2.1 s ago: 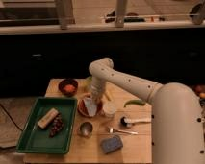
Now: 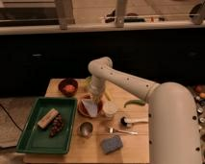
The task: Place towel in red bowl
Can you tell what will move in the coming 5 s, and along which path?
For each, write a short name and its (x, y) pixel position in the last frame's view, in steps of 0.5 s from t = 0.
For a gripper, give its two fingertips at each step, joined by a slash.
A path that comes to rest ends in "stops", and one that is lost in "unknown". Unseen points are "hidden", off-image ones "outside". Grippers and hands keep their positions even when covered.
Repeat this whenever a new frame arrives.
robot's right gripper: (100, 104)/(89, 106) (104, 102)/(85, 105) (104, 101)/(84, 105) (104, 100)/(84, 104) stops

